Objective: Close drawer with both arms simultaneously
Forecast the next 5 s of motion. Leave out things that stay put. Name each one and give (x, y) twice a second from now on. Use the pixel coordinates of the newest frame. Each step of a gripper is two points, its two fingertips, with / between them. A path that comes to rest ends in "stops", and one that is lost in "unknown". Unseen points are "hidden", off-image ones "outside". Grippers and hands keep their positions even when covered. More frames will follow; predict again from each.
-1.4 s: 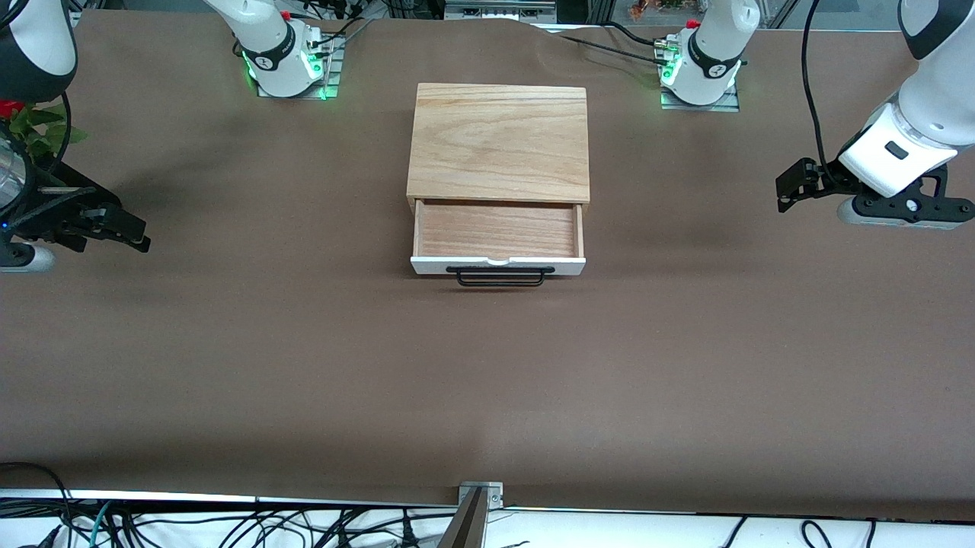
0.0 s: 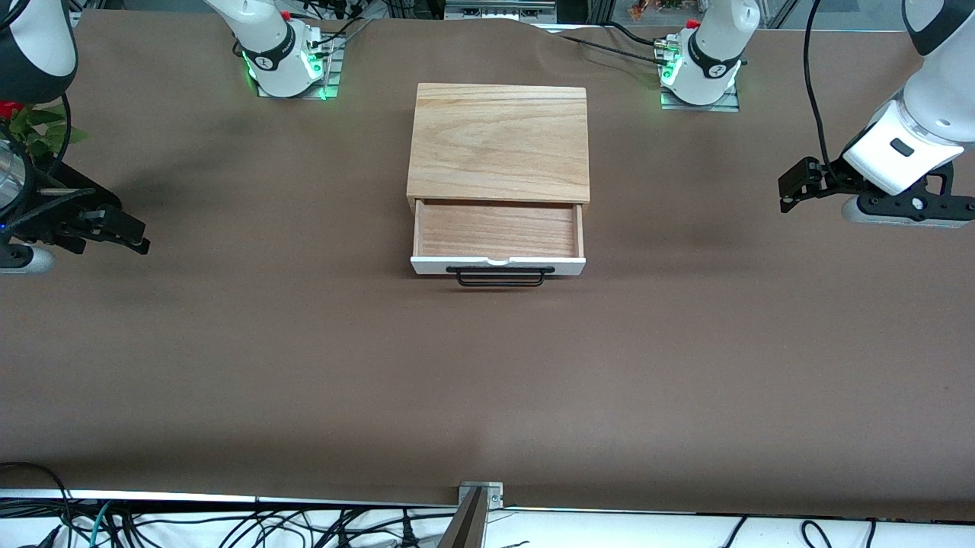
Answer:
robot's left gripper: (783, 207)/(845, 211) (783, 207)/(845, 211) (783, 207)/(845, 212) (783, 208)/(845, 212) (766, 211)/(827, 216) (698, 222)/(750, 232) (607, 272)/(651, 283) (546, 285)/(586, 296) (534, 282)/(573, 291) (534, 270)/(572, 280) (534, 267)/(572, 277)
robot's right gripper: (86, 250)/(145, 250) (86, 250)/(145, 250) (86, 250)/(145, 250) (87, 251)/(146, 251) (132, 269)/(189, 265) (241, 303)/(293, 293) (319, 311)/(366, 300) (379, 304)/(423, 296) (406, 295)/(447, 287) (425, 283)/(465, 274) (429, 274)/(468, 265)

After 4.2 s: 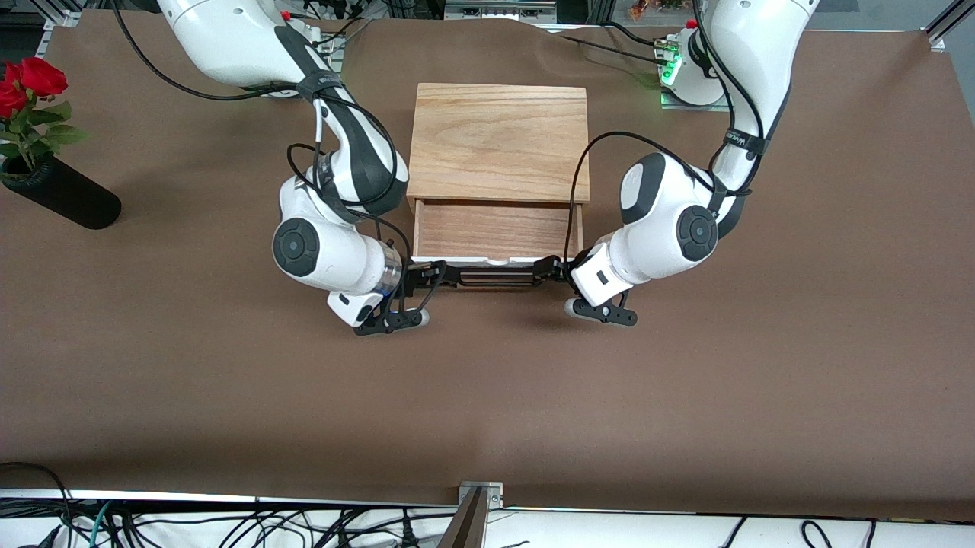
wooden drawer with white front: (498, 218) (498, 214) (498, 211) (499, 197) (499, 181) (500, 167) stops
robot's left gripper: (534, 279)/(572, 288) (534, 270)/(572, 280) (534, 264)/(572, 274) (534, 253)/(572, 263) (535, 238)/(572, 249) (539, 217)/(576, 228) (541, 210)/(578, 222) (543, 211)/(580, 222) (564, 236)/(604, 249) (624, 260)/(673, 276) (736, 261)/(797, 271)
robot's right gripper: (412, 292)/(453, 283) (428, 278)/(467, 269) (429, 271)/(468, 263) (433, 260)/(471, 251) (430, 244)/(469, 235) (437, 226)/(475, 215) (437, 217)/(475, 206) (439, 221)/(476, 208) (428, 263)/(464, 245) (359, 304)/(400, 286) (277, 325)/(323, 313)

